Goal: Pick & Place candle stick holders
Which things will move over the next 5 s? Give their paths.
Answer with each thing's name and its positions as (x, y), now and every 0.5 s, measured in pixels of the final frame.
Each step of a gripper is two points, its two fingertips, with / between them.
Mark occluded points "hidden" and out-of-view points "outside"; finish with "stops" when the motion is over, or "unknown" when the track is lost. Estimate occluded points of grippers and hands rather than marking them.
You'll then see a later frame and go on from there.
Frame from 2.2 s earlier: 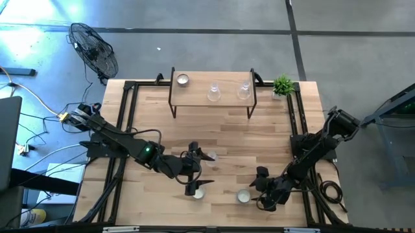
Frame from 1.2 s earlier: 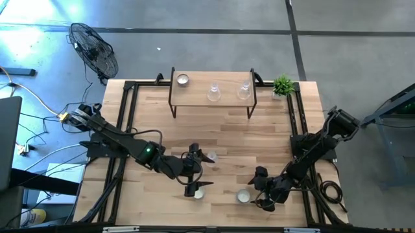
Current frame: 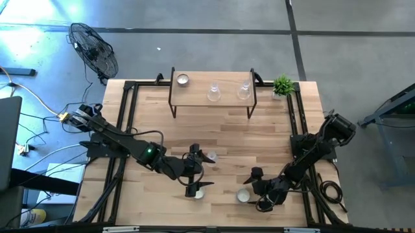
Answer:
small round glass candle holder: (243, 195) (243, 195) (243, 195) (243, 195) (243, 195) (242, 194) (238, 189) (230, 184) (225, 181) (222, 178) (220, 175)
robot's left gripper: (215, 163)/(214, 183) (215, 163)/(214, 183) (215, 163)/(214, 183) (215, 163)/(214, 183) (215, 163)/(214, 183) (215, 166)/(213, 186) (215, 167)/(213, 187) (215, 168)/(213, 187) (212, 172)/(210, 190) (216, 162)/(215, 180) (214, 166)/(214, 184)
robot's right gripper: (248, 203)/(244, 185) (246, 203)/(242, 185) (245, 205)/(241, 188) (245, 204)/(240, 187) (244, 203)/(241, 190) (244, 202)/(240, 190) (238, 196)/(235, 183) (229, 192)/(226, 178) (226, 190)/(223, 175) (222, 187)/(220, 172) (220, 181)/(218, 167)

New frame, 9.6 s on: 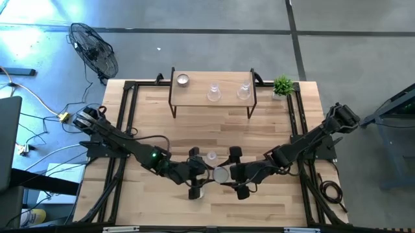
robot's left gripper: (215, 168)/(216, 179) (215, 170)/(216, 180) (214, 171)/(217, 179) (217, 172)/(219, 178) (217, 173)/(219, 179) (217, 174)/(218, 177) (217, 174)/(217, 175) (217, 174)/(217, 174) (217, 175)/(217, 175) (210, 175)/(210, 175) (207, 167)/(207, 174)

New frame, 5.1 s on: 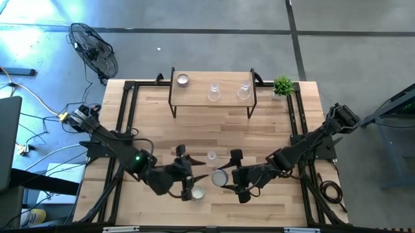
small round glass candle holder: (219, 178) (218, 181) (217, 184) (216, 184) (215, 184) (214, 184) (214, 184) (213, 183) (213, 183) (214, 182) (214, 167)
robot's left gripper: (207, 164)/(209, 174) (207, 169)/(207, 188) (207, 165)/(210, 181) (211, 173)/(212, 185) (214, 176)/(214, 187) (215, 175)/(215, 186) (216, 178)/(216, 186) (217, 180)/(217, 185) (217, 180)/(217, 184) (216, 179)/(217, 183) (214, 175)/(215, 179)
robot's right gripper: (220, 185)/(218, 170) (220, 186)/(218, 171) (219, 193)/(215, 178) (217, 191)/(214, 175) (216, 190)/(212, 175) (216, 192)/(212, 176) (215, 191)/(211, 175) (215, 192)/(211, 176) (214, 192)/(210, 175) (216, 194)/(211, 176) (226, 179)/(226, 161)

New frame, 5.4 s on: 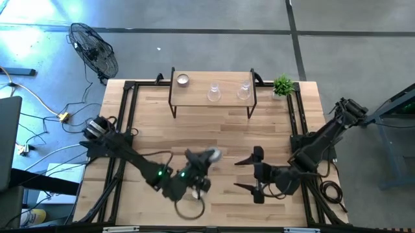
small round glass candle holder: (213, 155) (205, 118) (182, 99) (181, 95) (182, 95) hidden hidden hidden hidden hidden hidden
robot's left gripper: (215, 151)/(216, 155) (208, 113)/(210, 119) (184, 91)/(188, 97) (183, 90)/(185, 95) (185, 90)/(188, 95) (186, 91)/(188, 97) (185, 91)/(188, 97) (187, 92)/(190, 98) stops
robot's right gripper: (234, 183)/(235, 165) (244, 194)/(244, 174) (242, 187)/(243, 168) (239, 185)/(240, 166) stops

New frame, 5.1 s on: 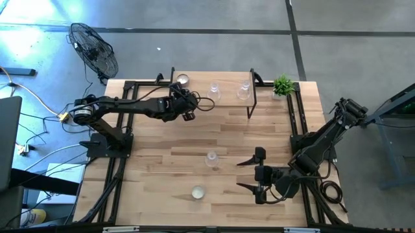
robot's left gripper: (188, 93)/(191, 99) (188, 93)/(191, 99) (186, 89)/(191, 99) (190, 88)/(195, 99) (196, 95)/(201, 107) (195, 137)/(195, 151) (194, 158)/(192, 172) (201, 161)/(200, 176) (201, 160)/(202, 174) (202, 149)/(205, 163) (207, 154)/(208, 167)
robot's right gripper: (237, 183)/(237, 166) (237, 184)/(237, 166) (237, 184)/(237, 167) (237, 184)/(237, 167) (237, 184)/(237, 166) (238, 182)/(238, 165) (237, 184)/(237, 168) (238, 188)/(239, 171) (240, 190)/(241, 173) (239, 187)/(239, 170) (239, 186)/(239, 169)

